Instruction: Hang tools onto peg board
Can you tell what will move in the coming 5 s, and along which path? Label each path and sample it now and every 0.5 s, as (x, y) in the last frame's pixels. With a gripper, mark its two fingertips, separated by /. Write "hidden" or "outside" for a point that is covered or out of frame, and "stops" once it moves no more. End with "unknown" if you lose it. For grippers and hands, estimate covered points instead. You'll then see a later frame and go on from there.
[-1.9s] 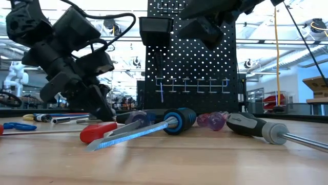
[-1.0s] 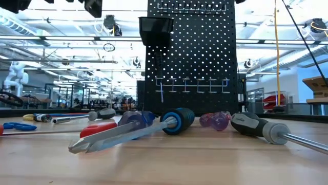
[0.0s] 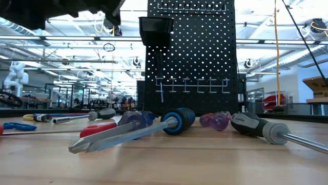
black-handled screwdriver: hidden hidden hidden hidden hidden (169, 5) (183, 29) (185, 38) (184, 40) (183, 42) (181, 45)
robot's left gripper: outside outside outside outside outside (150, 6)/outside outside outside stops
robot's right gripper: outside outside outside outside outside outside (180, 10)/(184, 14) (182, 26)/(186, 29) (180, 27)/(184, 30) (180, 29)/(184, 32) (178, 34)/(182, 37)

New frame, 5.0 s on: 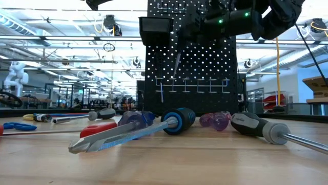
black-handled screwdriver: (181, 45) (174, 55) (172, 59) (170, 65) (170, 70) stops
robot's left gripper: outside outside outside outside outside outside outside outside (130, 31)/(121, 20) (146, 20)/(139, 9) outside
robot's right gripper: (177, 35)/(182, 38) (167, 46)/(172, 48) (165, 49)/(170, 50) (163, 52)/(173, 54) (162, 51)/(173, 53) (163, 40)/(174, 44) (159, 38)/(166, 45) (163, 22)/(163, 44) (187, 43)/(190, 71) (211, 54)/(228, 86) (203, 30)/(220, 66)

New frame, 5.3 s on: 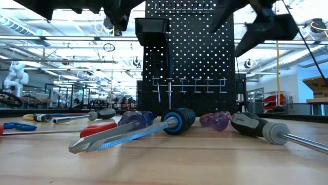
grey and black nut driver: (91, 116) (91, 116) (91, 116) (91, 116) (92, 116) (93, 116) (106, 94) (122, 66) hidden hidden hidden
robot's left gripper: outside outside (129, 11)/(118, 1) (106, 70)/(106, 65) (94, 105)/(100, 104) (100, 116)/(106, 116) (100, 122)/(104, 124) (119, 103)/(120, 102) outside outside outside
robot's right gripper: (216, 33)/(237, 55) (224, 54)/(251, 77) (233, 54)/(263, 79) (239, 70)/(265, 90) (243, 71)/(266, 91) (247, 71)/(268, 91) (253, 64)/(272, 87) outside outside outside outside

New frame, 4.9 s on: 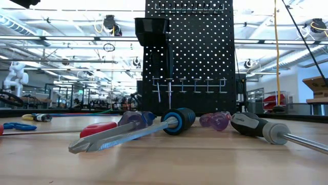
grey and black nut driver: hidden hidden hidden (213, 18) (205, 31) (194, 37) (190, 43) (185, 55) (186, 65) (185, 70) (184, 72)
robot's left gripper: outside outside outside (124, 6)/(123, 1) (127, 47)/(128, 46) (134, 35)/(134, 32) (132, 48)/(131, 46) (132, 48)/(131, 46) (131, 49)/(130, 47) (131, 49)/(131, 46) (130, 53)/(128, 51)
robot's right gripper: outside outside outside outside (199, 13)/(202, 18) (191, 22)/(194, 25) (185, 30)/(189, 33) (180, 43)/(184, 45) (181, 52)/(186, 53) (179, 56)/(188, 57) (185, 35)/(194, 40)

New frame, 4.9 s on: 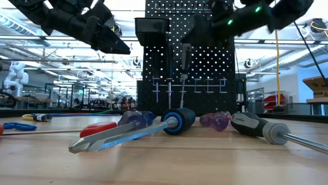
grey and black screwdriver: (272, 132) (272, 132) (272, 132) (274, 131) (279, 129) (285, 127) (230, 53) (212, 19) (211, 42) (208, 47) (203, 44)
robot's left gripper: (130, 52)/(129, 50) (126, 25)/(111, 15) (124, 17)/(107, 3) (125, 26)/(109, 14) (127, 20)/(112, 9) (128, 21)/(113, 10) (130, 29)/(118, 22) (133, 39)/(126, 34) (132, 51)/(128, 47) stops
robot's right gripper: (181, 41)/(191, 44) (197, 12)/(199, 33) (207, 28)/(219, 45) (241, 70)/(263, 82) (246, 126)/(268, 129) (271, 135)/(279, 135) (213, 53)/(219, 56) outside (207, 40)/(212, 40) (197, 26)/(199, 27) (196, 24)/(199, 27)

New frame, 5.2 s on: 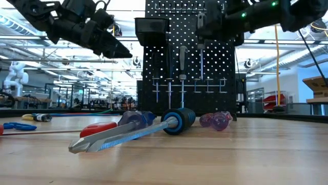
grey and black screwdriver: (201, 43) (200, 41) (196, 52) (196, 61) (196, 68) (197, 73) stops
robot's left gripper: (132, 55)/(129, 52) (131, 65)/(128, 62) (131, 65)/(128, 62) (131, 65)/(128, 62) (131, 65)/(128, 62) (130, 66)/(128, 62) (128, 70)/(124, 66) (128, 69)/(124, 64) (131, 63)/(126, 58) (129, 49)/(122, 43) (122, 24)/(112, 14)
robot's right gripper: (196, 33)/(199, 35) (196, 31)/(199, 33) (191, 43)/(194, 44) (191, 52)/(194, 53) (190, 59)/(195, 60) (188, 59)/(196, 60) (196, 52)/(204, 53) (197, 43)/(198, 44) (186, 48)/(186, 48) (193, 49)/(193, 49) (189, 33)/(189, 33)

